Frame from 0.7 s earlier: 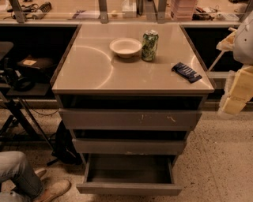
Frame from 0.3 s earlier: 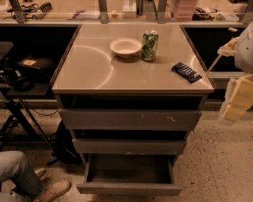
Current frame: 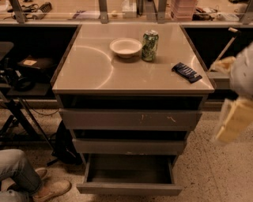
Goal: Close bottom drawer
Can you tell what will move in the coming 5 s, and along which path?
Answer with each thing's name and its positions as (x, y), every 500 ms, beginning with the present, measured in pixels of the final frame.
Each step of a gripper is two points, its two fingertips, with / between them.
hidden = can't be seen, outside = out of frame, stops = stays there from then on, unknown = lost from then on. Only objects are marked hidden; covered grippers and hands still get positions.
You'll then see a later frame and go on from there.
white gripper with yellow fingers: (211, 67)/(217, 142) (197, 111)/(195, 178) (187, 154)/(180, 200) (182, 170)/(176, 200) (179, 178)/(174, 200) (167, 192)/(163, 200) (164, 195)/(158, 200) (168, 192)/(158, 200) (178, 187)/(164, 200) (187, 186)/(170, 200) (191, 190)/(174, 200)

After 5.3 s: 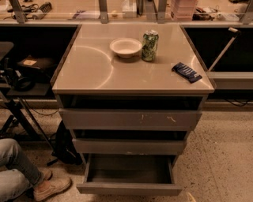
grey drawer: (129, 175) (129, 175) (129, 175) (129, 175) (129, 175) (129, 173) (129, 166) (129, 163) (129, 159) stops
white gripper with yellow fingers: (187, 193)/(172, 200) (173, 200)/(159, 200) (154, 200)/(140, 200) (144, 200)/(129, 200) (144, 199)/(128, 200) (136, 191)/(120, 200) (130, 183)/(114, 200) (123, 177)/(107, 199) (116, 170)/(99, 196) (110, 170)/(93, 196) (105, 168)/(88, 196)

